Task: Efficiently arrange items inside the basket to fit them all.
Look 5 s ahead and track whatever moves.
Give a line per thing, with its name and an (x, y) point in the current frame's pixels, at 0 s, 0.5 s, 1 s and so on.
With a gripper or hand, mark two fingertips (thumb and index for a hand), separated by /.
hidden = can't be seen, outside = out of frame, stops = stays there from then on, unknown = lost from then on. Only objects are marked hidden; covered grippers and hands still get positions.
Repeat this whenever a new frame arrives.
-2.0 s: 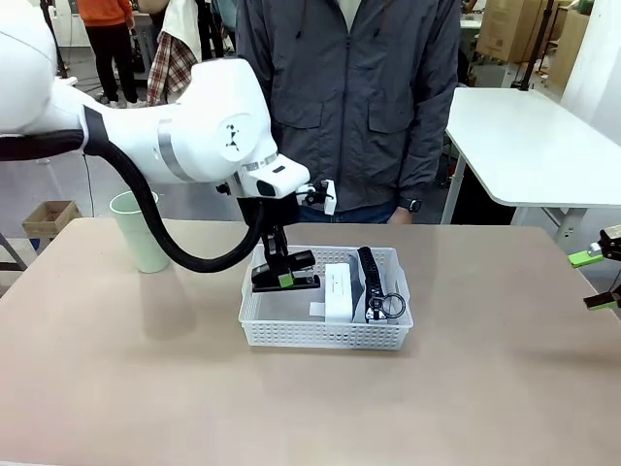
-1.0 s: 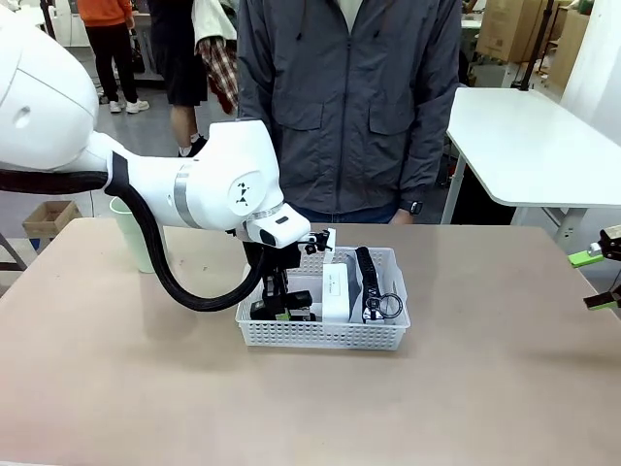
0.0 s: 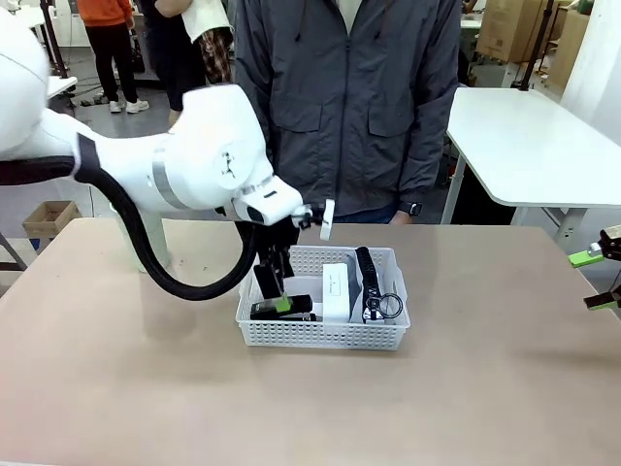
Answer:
black stapler: (282, 311) (282, 311) (282, 311) (302, 302) (317, 295) stops
hand on the left: outside (289, 201)/(289, 213) (262, 266)/(262, 293) (273, 275)/(285, 298) (285, 264)/(300, 282) (285, 202)/(278, 213) (248, 230)/(241, 242) (238, 231)/(231, 243) (240, 231)/(234, 243) (243, 231)/(236, 243) (264, 230)/(258, 242)
hand on the right: (387, 233)/(391, 245) (360, 196)/(369, 206) (273, 275)/(270, 296) (285, 272)/(285, 289) (300, 251)/(303, 265) (336, 191)/(334, 203) (373, 231)/(378, 242) (364, 229)/(369, 241) (365, 231)/(370, 242) (366, 232)/(371, 244) (383, 233)/(388, 245)
robot's left gripper: (285, 304)/(292, 273) (194, 239)/(203, 213) outside outside outside outside outside outside/(1, 253) (42, 211)/(48, 230) (64, 226)/(72, 226) (62, 225)/(70, 224)

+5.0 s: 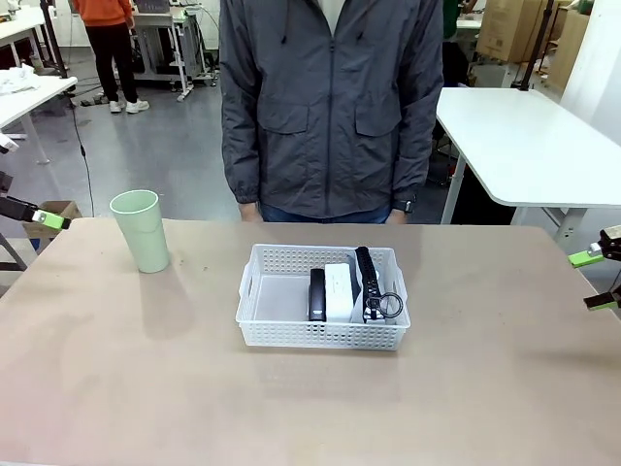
light green plastic cup: (142, 231) (142, 231) (142, 231) (142, 231) (142, 231) (142, 230) (143, 230) (144, 231) (145, 229) (128, 221) (97, 215)
robot's left gripper: (62, 225)/(70, 224) (82, 231)/(92, 206) (98, 232)/(103, 205) (121, 253)/(124, 227) (131, 265)/(137, 239) (144, 264)/(152, 239) (145, 247)/(153, 222) (148, 242)/(160, 219) (160, 225)/(162, 221) (145, 219)/(150, 211) (84, 222)/(112, 208)

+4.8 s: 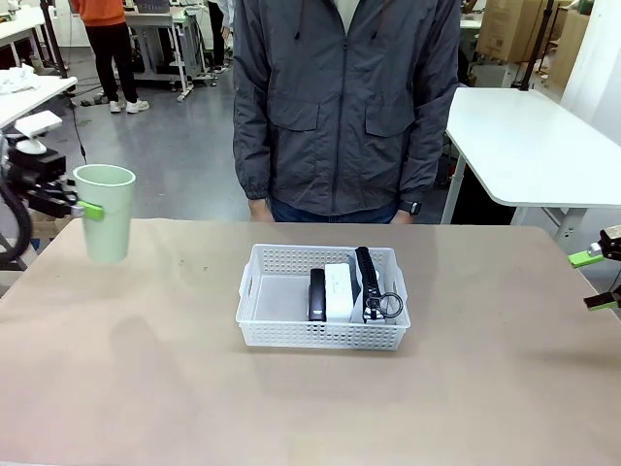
light green plastic cup: (105, 212) (84, 219) (123, 224) (162, 229) (229, 227) (248, 215) (253, 207) (253, 214) (263, 233) (283, 250) (287, 273)
robot's left gripper: (99, 216)/(126, 200) (78, 226)/(114, 208) (83, 228)/(116, 209) (145, 242)/(175, 226) (248, 225)/(249, 221) (281, 198)/(252, 203) (281, 195)/(252, 200) (279, 204)/(249, 215) (295, 216)/(259, 236) (314, 242)/(275, 254) (312, 261)/(273, 269)

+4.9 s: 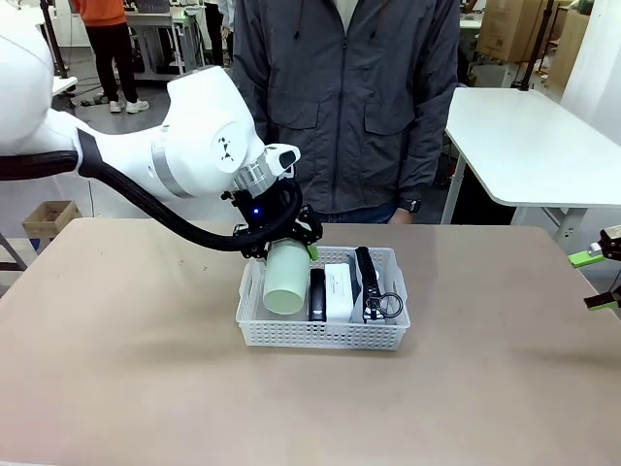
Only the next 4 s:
light green plastic cup: (287, 272) (285, 280) (284, 286) (286, 287) stops
robot's left gripper: (314, 259)/(275, 268) (308, 273)/(269, 279) (309, 278)/(270, 284) (311, 277)/(269, 282) (313, 259)/(270, 267) (282, 193)/(247, 218) (131, 171)/(136, 212) (8, 181)/(43, 232) (4, 184)/(39, 233)

